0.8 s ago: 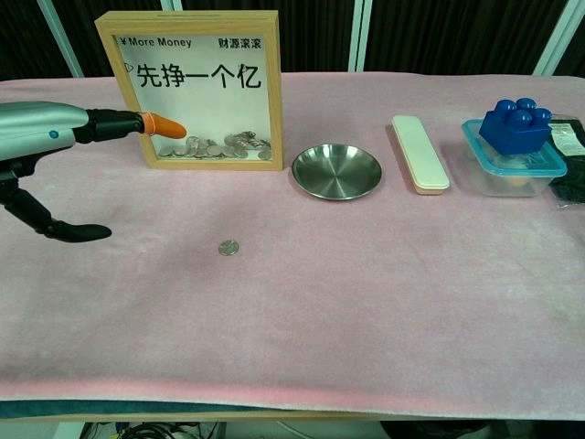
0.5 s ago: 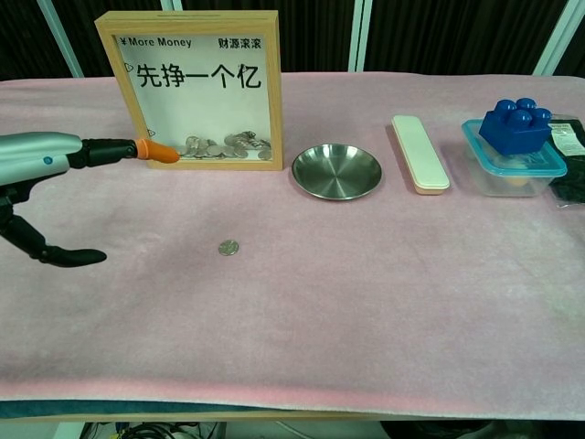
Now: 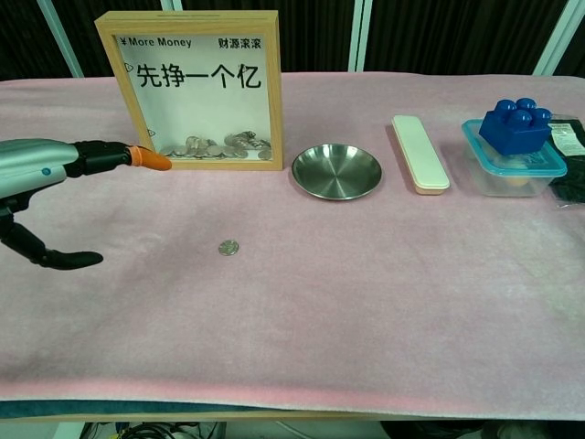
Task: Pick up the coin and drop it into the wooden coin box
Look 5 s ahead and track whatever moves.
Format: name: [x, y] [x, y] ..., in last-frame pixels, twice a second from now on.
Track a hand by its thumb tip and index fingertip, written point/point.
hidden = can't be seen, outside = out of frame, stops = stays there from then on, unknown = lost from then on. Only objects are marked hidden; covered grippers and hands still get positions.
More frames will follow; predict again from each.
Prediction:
silver coin: [229, 247] [229, 247] [229, 247] [229, 247] [229, 247] [229, 247] [226, 248] [214, 249] [188, 252] [187, 246] [140, 164]
five-fingered robot hand: [101, 258]/[170, 166] [166, 240]/[207, 200] [196, 240]/[222, 219] [205, 249]/[225, 234] [212, 255]/[232, 241] [217, 259]/[236, 244] [217, 261]/[234, 249] [208, 260]/[221, 250] [194, 258]/[194, 253] [193, 252]/[193, 247] [148, 172]/[149, 168]

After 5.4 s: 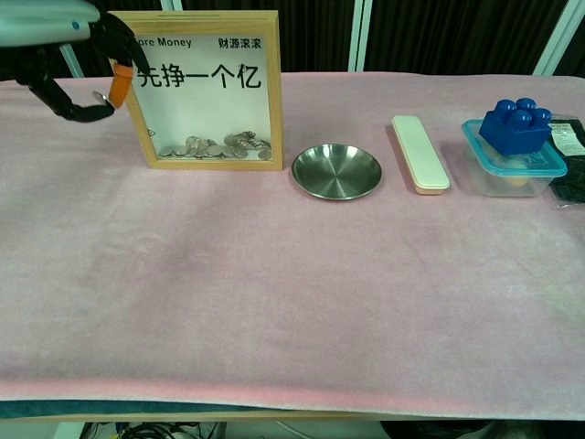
silver coin: [102, 99] hidden hidden hidden [179, 6] [184, 8] [189, 9] [196, 10] [207, 41] [250, 154] [250, 154]
five-fingered robot hand: [112, 109]/[114, 105] outside outside [177, 2]/[179, 1] [180, 7]/[182, 3] [185, 9]/[188, 6] [190, 11]/[194, 8] [195, 9]/[201, 9] [195, 5]/[207, 9] [194, 2]/[209, 4] outside

